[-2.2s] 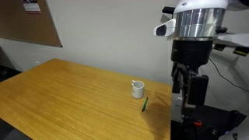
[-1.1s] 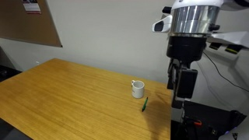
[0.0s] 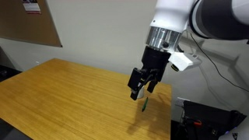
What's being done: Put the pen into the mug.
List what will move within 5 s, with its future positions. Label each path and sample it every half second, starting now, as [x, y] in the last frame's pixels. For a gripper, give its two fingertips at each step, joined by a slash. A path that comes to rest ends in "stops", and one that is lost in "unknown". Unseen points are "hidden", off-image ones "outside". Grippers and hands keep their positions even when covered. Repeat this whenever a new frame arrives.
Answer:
gripper: [148, 91]/[133, 97] [148, 92]/[133, 98] [147, 100]/[129, 104] [144, 103]/[125, 104] [147, 105]/[129, 104] [151, 104]/[133, 101] [155, 102]/[139, 99] [157, 101]/[141, 98] [157, 100]/[142, 97] [160, 99]/[145, 96] [160, 97]/[146, 94]

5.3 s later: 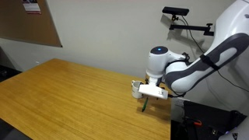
green pen: [145, 104] [145, 104] [145, 104] [145, 104] [145, 104] [145, 104] [145, 104] [144, 104] [143, 103] [144, 100] [144, 97]
gripper: [156, 98]/[143, 95] [157, 101]/[144, 98] [156, 104]/[143, 100] [152, 106]/[140, 102] [149, 106]/[138, 102] [147, 106]/[137, 103] [147, 107]/[138, 104] [144, 106]/[140, 104] [142, 105]/[141, 105] [142, 103]/[141, 103] [143, 100]/[142, 99]

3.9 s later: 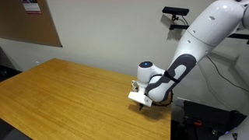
green pen: [143, 103] [143, 101] [144, 98] hidden hidden hidden hidden hidden hidden hidden hidden
gripper: [142, 106]/[141, 105] [142, 104]/[141, 104] [143, 101]/[141, 100] [144, 96]/[143, 95] [146, 91]/[144, 91] [146, 87]/[145, 87] [148, 84]/[146, 83] [150, 79]/[148, 79] [149, 77]/[147, 76] [148, 74]/[146, 74] [145, 74]/[143, 73]

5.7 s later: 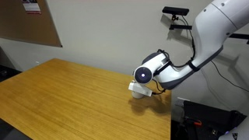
gripper: [143, 77]/[141, 76] [142, 79]/[141, 78] [140, 80]/[139, 80] [139, 81]/[138, 80] [140, 80]/[139, 79] [141, 81]/[136, 80] [143, 81]/[133, 79] [144, 82]/[133, 80] [147, 79]/[135, 74] [147, 80]/[136, 74] [143, 87]/[131, 81]

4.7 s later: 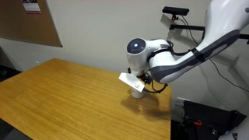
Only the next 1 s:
gripper: [145, 83]/[134, 77] [143, 91]/[130, 85] [147, 98]/[131, 95]

